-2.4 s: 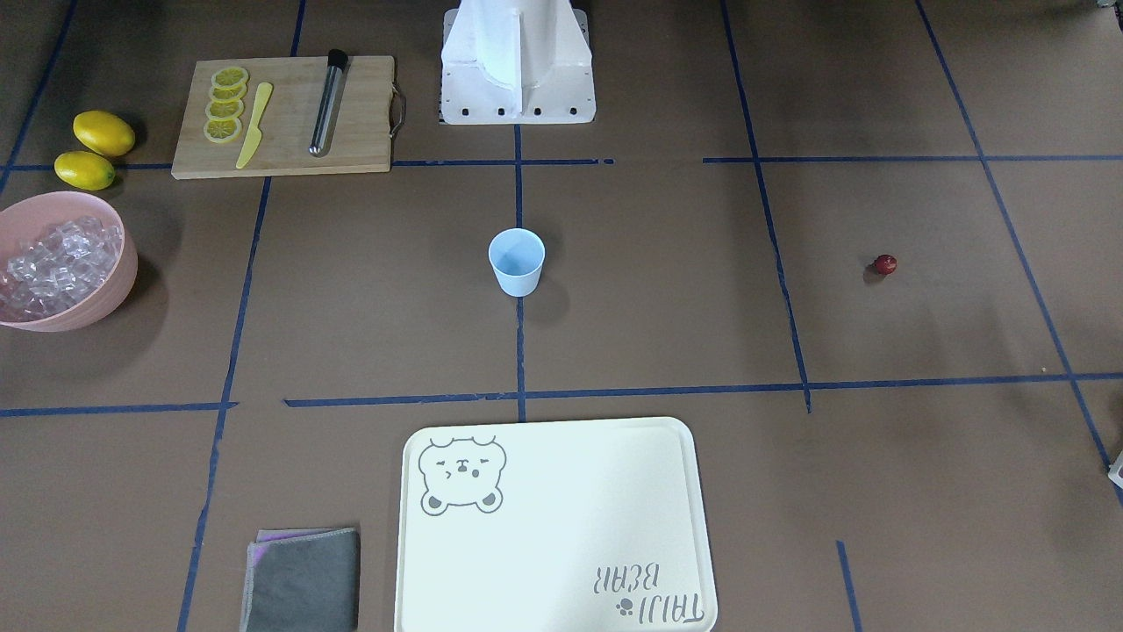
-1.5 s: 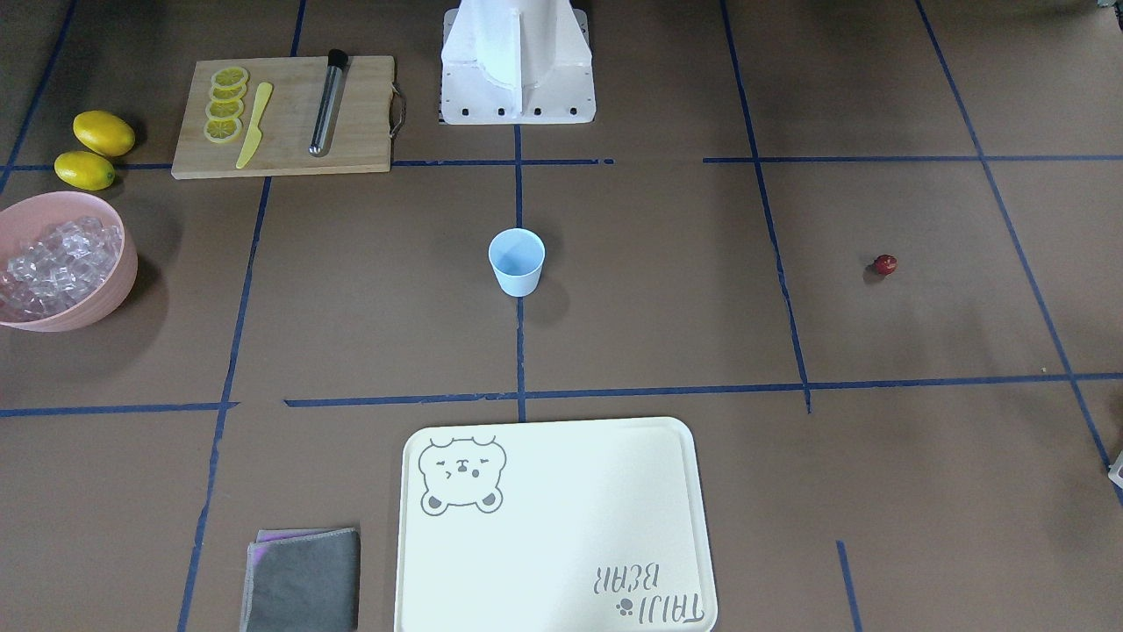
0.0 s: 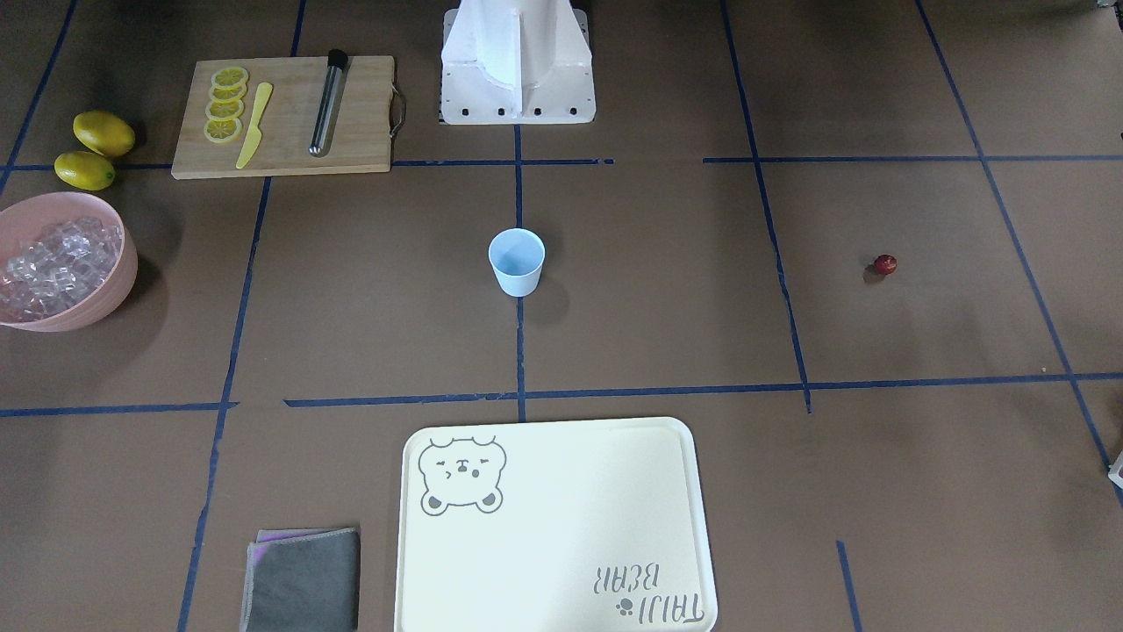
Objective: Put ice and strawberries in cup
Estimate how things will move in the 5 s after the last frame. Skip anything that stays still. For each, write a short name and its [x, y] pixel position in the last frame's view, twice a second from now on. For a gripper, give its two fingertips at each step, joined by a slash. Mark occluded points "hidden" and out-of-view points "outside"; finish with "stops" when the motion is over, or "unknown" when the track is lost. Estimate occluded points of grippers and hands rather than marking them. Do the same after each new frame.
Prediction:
left gripper: outside outside outside [35, 246]/[102, 235] [42, 247]/[102, 237] [50, 247]/[102, 240] [54, 249]/[102, 241] [57, 249]/[99, 242] [61, 248]/[94, 243] [60, 241]/[91, 237] [60, 234]/[88, 232]

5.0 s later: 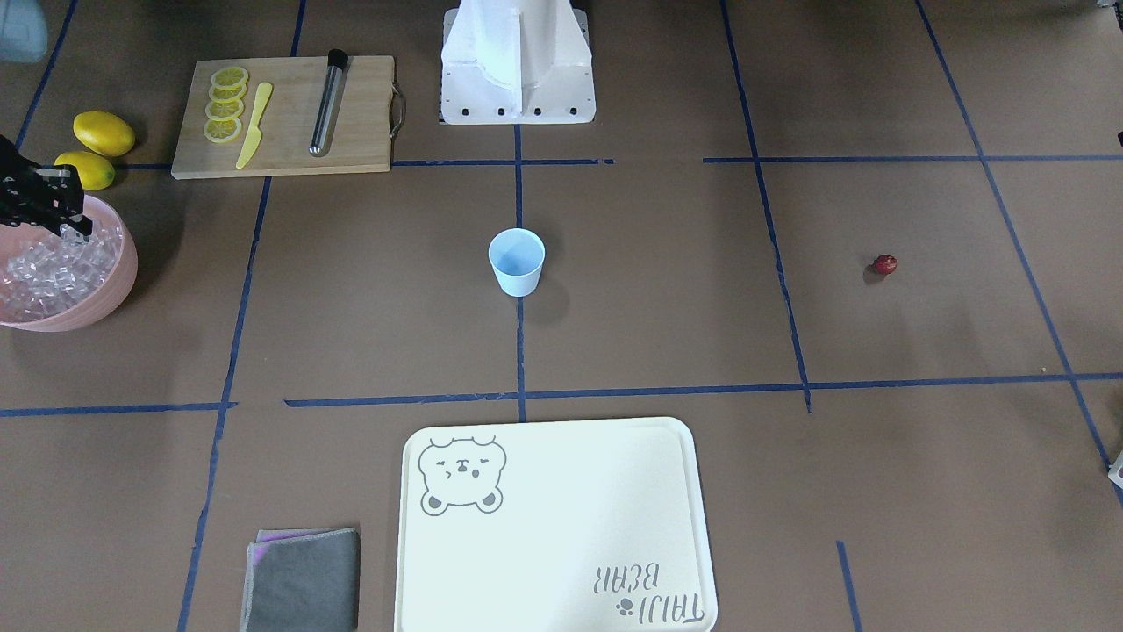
clear ice cube: [72, 233] [224, 231] [376, 228] [495, 226] hidden hidden hidden hidden hidden hidden hidden
left gripper: [60, 233]/[88, 232] [213, 231]/[238, 229] [366, 228]/[388, 227] [486, 228]/[507, 226] [485, 233]/[517, 232] [483, 239]/[526, 237] [443, 245]/[493, 244] [308, 253]/[360, 252] [183, 258]/[224, 254] [93, 260]/[120, 252] [3, 262]/[15, 251]

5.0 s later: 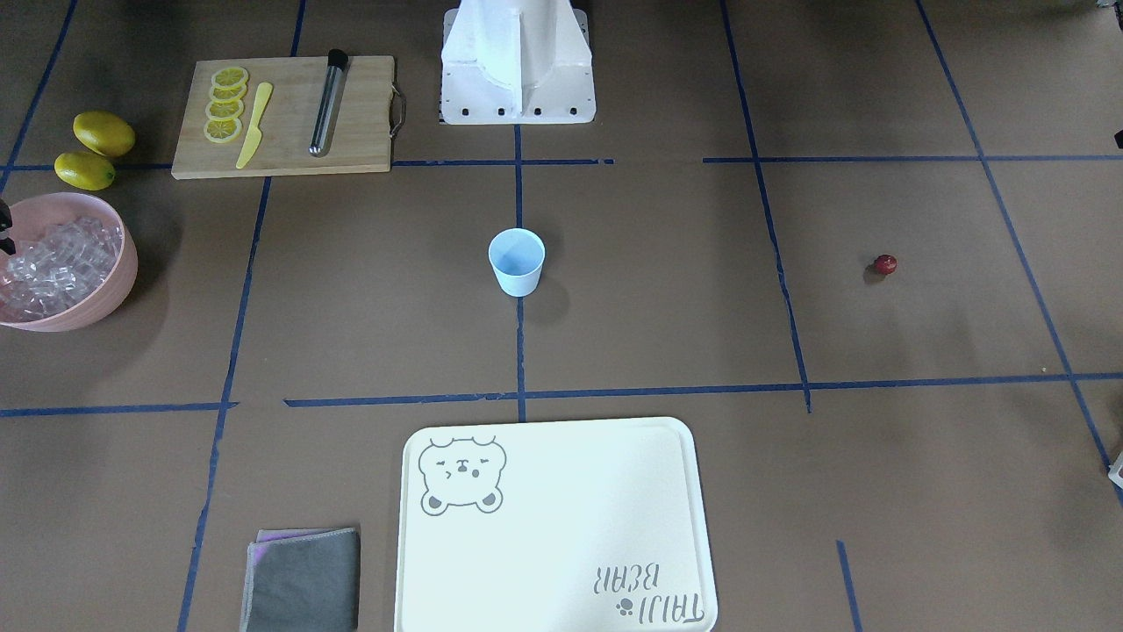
clear ice cube: [23, 270] [23, 270] [23, 270] [23, 270] [23, 270] [23, 270] [44, 264] [77, 256] [229, 247] [381, 237] [499, 237]
left gripper: [0, 262]/[12, 251] [0, 265]/[33, 253] [0, 268]/[39, 255] [0, 272]/[43, 258] [3, 275]/[44, 262] [10, 278]/[38, 267] [33, 273]/[58, 263] [67, 265]/[93, 256] [219, 253]/[243, 247] [372, 241]/[393, 238] [488, 235]/[511, 235]

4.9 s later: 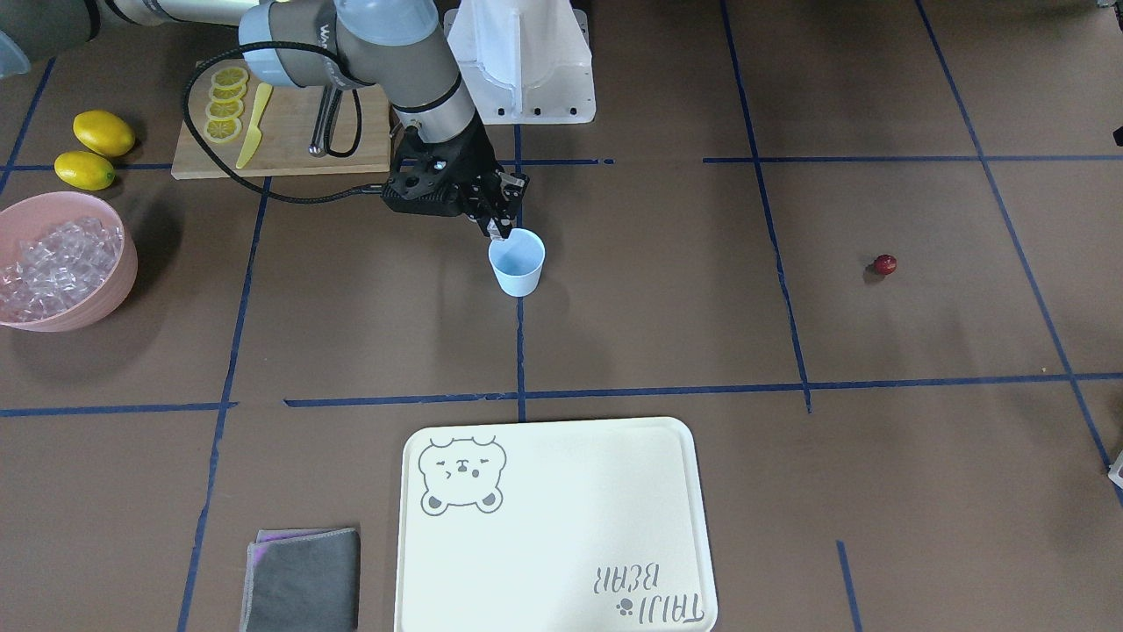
clear ice cube: [495, 230] [512, 258] [515, 264] stops
left gripper: [486, 232]/[505, 232] [495, 243]/[527, 246] [430, 235]/[467, 237] [356, 225]/[395, 225] [252, 236]/[297, 232] [134, 258]/[185, 247] [15, 280]/[73, 263] [4, 291]/[65, 272] [24, 290]/[85, 271] [33, 287]/[88, 270] [40, 281]/[87, 267]

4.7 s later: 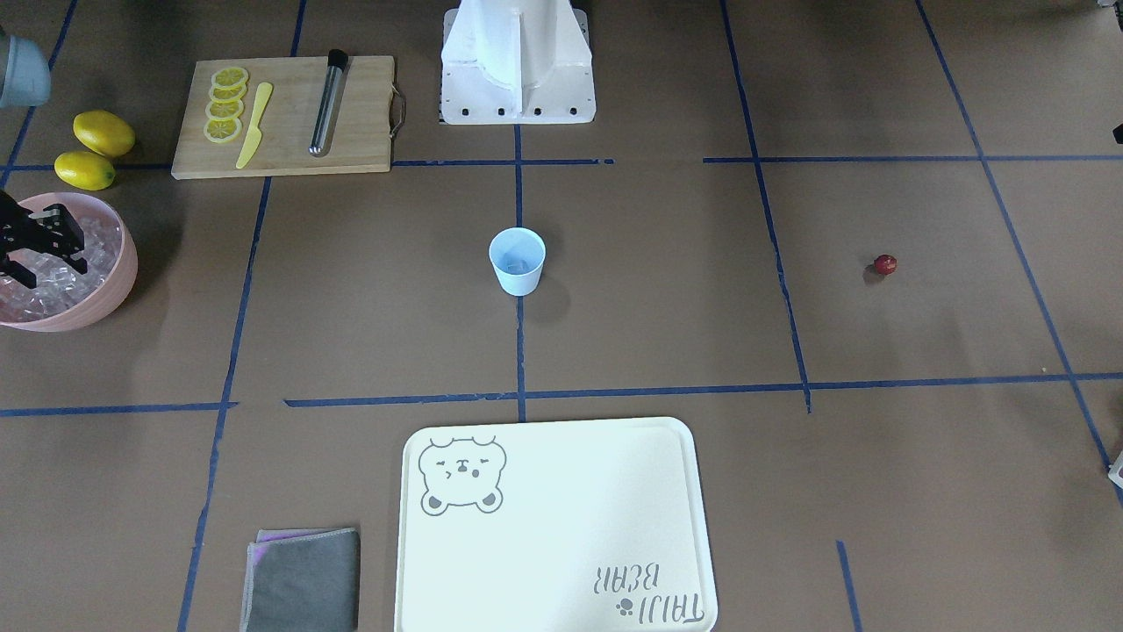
clear ice cube: [56, 274] [65, 267] [74, 260] [114, 253] [270, 245] [425, 236] [516, 240] [522, 260] stops
left gripper: [33, 286]/[84, 270] [45, 277]/[89, 264] [57, 267]/[93, 258] [100, 258]/[129, 251] [257, 247]/[283, 244] [414, 236]/[437, 236] [502, 232]/[528, 233] [498, 237]/[537, 236] [397, 239]/[448, 237] [277, 239]/[339, 237] outside
right gripper: outside outside outside outside outside outside [1116, 136]/[1121, 145] [1116, 135]/[1121, 144] [1081, 153]/[1113, 162] [1034, 179]/[1094, 187] [974, 221]/[1017, 221]

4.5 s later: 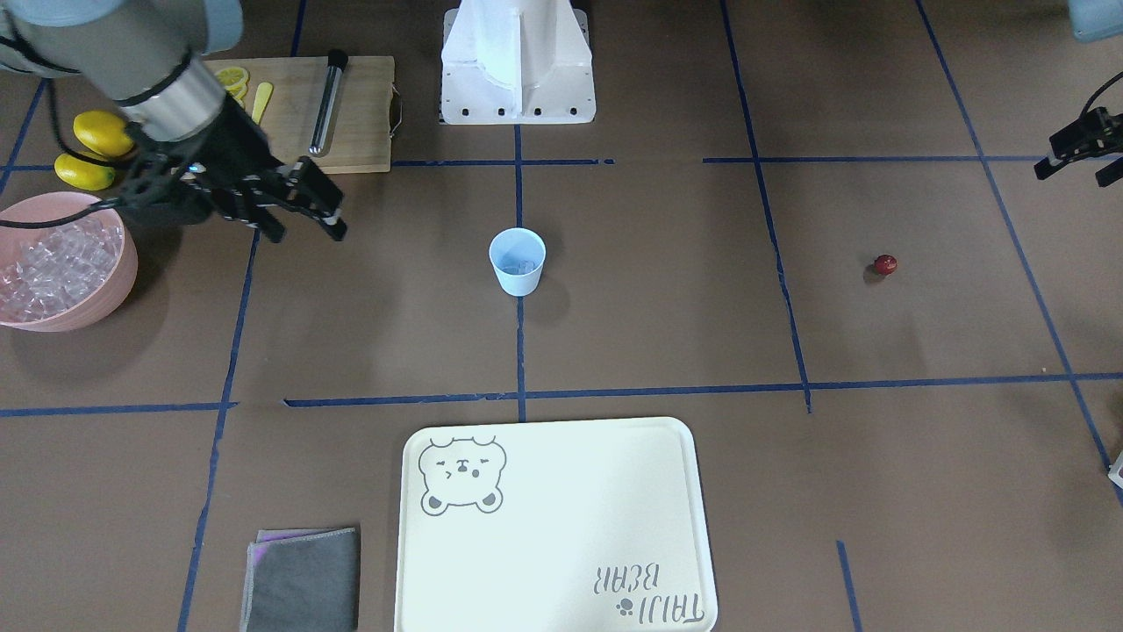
red strawberry: [884, 265] [884, 265] [884, 265] [884, 265] [884, 265] [879, 262] [860, 253] [842, 243] [704, 229] [543, 217] [538, 232]
right gripper: [1039, 176]/[1100, 184] [979, 217]/[1023, 218] [919, 259]/[947, 251] [871, 289]/[888, 276] [863, 277]/[894, 270] [855, 265]/[893, 262] [843, 254]/[872, 253] [831, 242]/[851, 243] [695, 228]/[714, 230] [533, 215]/[554, 218] [526, 224]/[552, 225]

